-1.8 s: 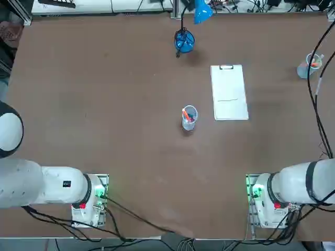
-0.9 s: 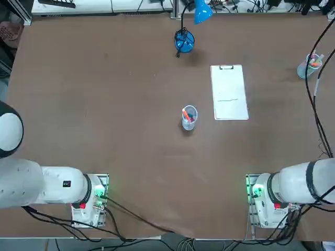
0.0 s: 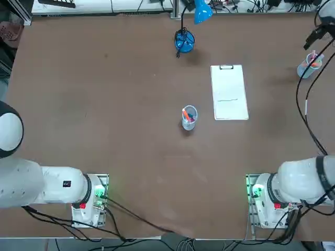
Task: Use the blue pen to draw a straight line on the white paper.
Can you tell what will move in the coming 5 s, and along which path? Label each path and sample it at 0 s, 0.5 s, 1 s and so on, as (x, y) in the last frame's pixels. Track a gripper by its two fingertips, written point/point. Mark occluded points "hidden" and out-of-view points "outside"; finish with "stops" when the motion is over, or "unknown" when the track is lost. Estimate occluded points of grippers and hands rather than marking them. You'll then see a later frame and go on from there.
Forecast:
blue pen: (311, 65) (311, 65) (311, 65) (311, 65) (311, 65) (311, 65) (310, 66) (309, 66) (310, 65) (311, 64) (315, 56)
right gripper: (305, 49)/(320, 40) (309, 59)/(320, 53) (306, 65)/(317, 61) (304, 67)/(315, 65) (305, 69)/(315, 67) (306, 70)/(312, 68) (306, 69)/(311, 68) (307, 66)/(311, 67) (309, 63)/(312, 64) (310, 60)/(314, 62) (315, 50)/(318, 52)

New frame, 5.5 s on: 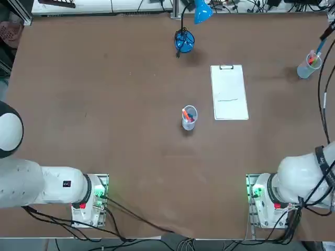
blue pen: (321, 46) (307, 36) (276, 50) (248, 67) (241, 76) (237, 74) (236, 75) (234, 77) (229, 79) (223, 81) (218, 83)
right gripper: (321, 38)/(324, 41) (308, 27)/(312, 28) (275, 42)/(279, 43) (247, 61)/(251, 62) (238, 72)/(243, 72) (235, 70)/(240, 70) (233, 71)/(238, 72) (232, 73)/(236, 73) (227, 75)/(231, 76) (221, 77)/(225, 77) (216, 78)/(220, 78)

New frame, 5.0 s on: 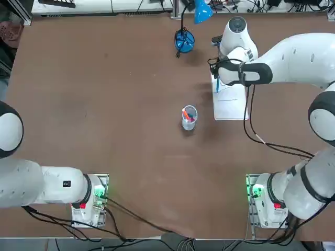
blue pen: (218, 83) (224, 72) (236, 60) (266, 52) (293, 51) (312, 52) (320, 54) (319, 56) (317, 58) (314, 59) (310, 60)
right gripper: (216, 78)/(220, 78) (222, 67)/(227, 67) (234, 54)/(239, 54) (264, 45)/(269, 44) (292, 44)/(297, 43) (313, 45)/(317, 45) (323, 46)/(326, 49) (321, 48)/(324, 51) (319, 50)/(322, 52) (318, 50)/(320, 53) (319, 46)/(321, 48)

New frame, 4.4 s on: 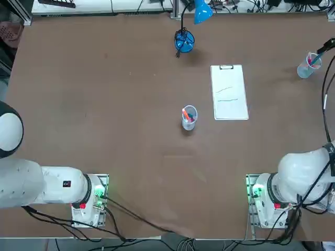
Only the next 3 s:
blue pen: (316, 59) (311, 60) stops
right gripper: (318, 51)/(320, 54) (318, 47)/(321, 49) (319, 44)/(321, 47) outside outside outside (296, 15)/(317, 10)

